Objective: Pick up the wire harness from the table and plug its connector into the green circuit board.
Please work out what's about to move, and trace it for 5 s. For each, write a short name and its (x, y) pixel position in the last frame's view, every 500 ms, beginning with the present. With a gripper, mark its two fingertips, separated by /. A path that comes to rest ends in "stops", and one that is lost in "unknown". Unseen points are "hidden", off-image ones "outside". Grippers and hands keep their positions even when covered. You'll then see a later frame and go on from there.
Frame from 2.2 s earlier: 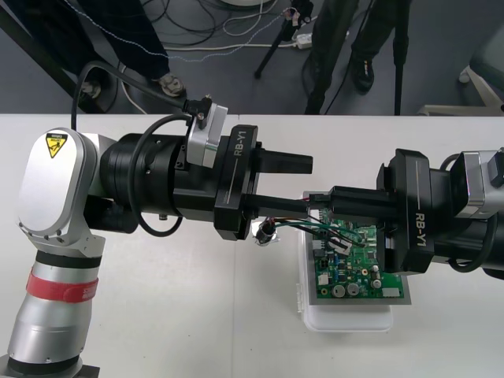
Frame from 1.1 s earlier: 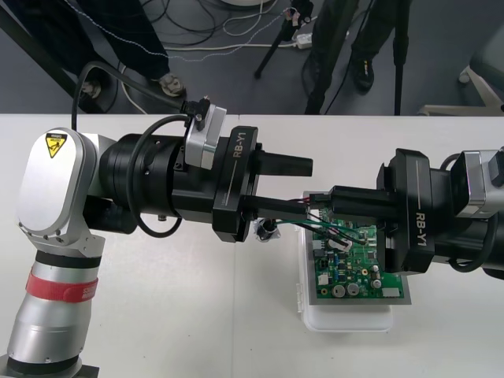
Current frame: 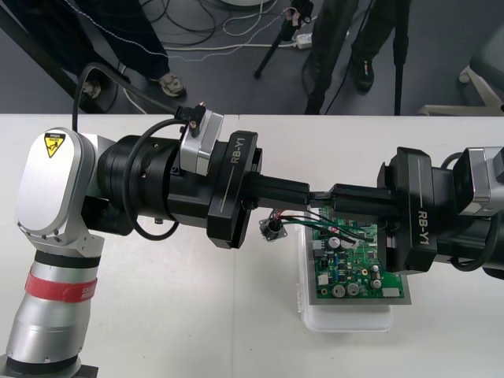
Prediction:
wire harness: (310, 219) (303, 218) (283, 208) (257, 203) (240, 222) (233, 232) (243, 250) (246, 261) (256, 260) (266, 258) (274, 256)
robot's left gripper: (303, 205)/(303, 204) (300, 205)/(300, 204) (274, 189)/(274, 188) (243, 184)/(243, 183) (228, 212)/(228, 212) (227, 226)/(227, 225) (236, 247)/(236, 246) (243, 256)/(243, 256) (268, 262)/(268, 262) (281, 262)/(281, 261) (290, 259)/(290, 259)
robot's right gripper: (330, 199)/(330, 194) (331, 231)/(334, 157) (347, 244)/(344, 156) (381, 255)/(370, 174) (405, 274)/(397, 213) (433, 287)/(426, 233) (457, 284)/(449, 232) (445, 260)/(437, 210) (421, 265)/(414, 217) (424, 285)/(419, 237) (416, 283)/(410, 235)

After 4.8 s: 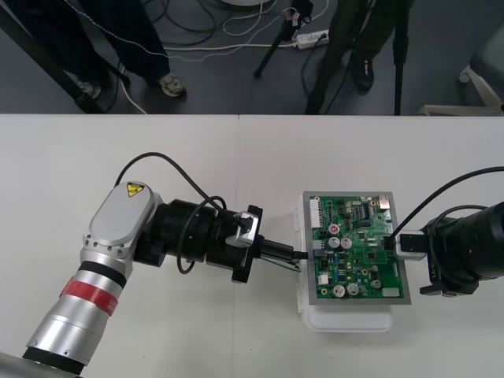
robot's left gripper: (287, 260)/(287, 259) (294, 259)/(294, 258) (294, 258)/(294, 257) (295, 258)/(295, 257) (296, 258)/(296, 257) (296, 258)/(296, 257) (298, 258)/(298, 258) (298, 258)/(298, 258) (296, 268)/(299, 248) (260, 274)/(267, 223) (208, 256)/(213, 206)
robot's right gripper: (421, 284)/(416, 236) (406, 276)/(400, 229) (398, 272)/(392, 224) (396, 273)/(391, 225) (396, 273)/(390, 225) (395, 274)/(389, 226) (395, 273)/(387, 225) (395, 272)/(387, 224) (395, 272)/(387, 224) (396, 272)/(387, 225) (417, 267)/(406, 219)

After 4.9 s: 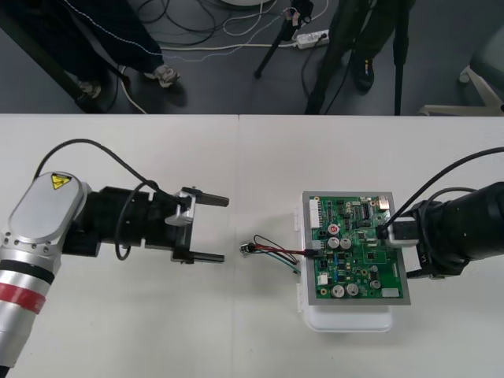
robot's left gripper: (219, 259)/(224, 210) (172, 240)/(176, 195) (141, 228)/(145, 182) (112, 233)/(121, 182) (91, 230)/(104, 175) (68, 232)/(87, 174) (61, 239)/(81, 179) (61, 242)/(81, 182) stops
robot's right gripper: (407, 268)/(398, 220) (445, 260)/(432, 211) (465, 240)/(452, 187) (473, 212)/(466, 154) (478, 219)/(472, 156) (477, 229)/(469, 167) (481, 243)/(466, 180) stops

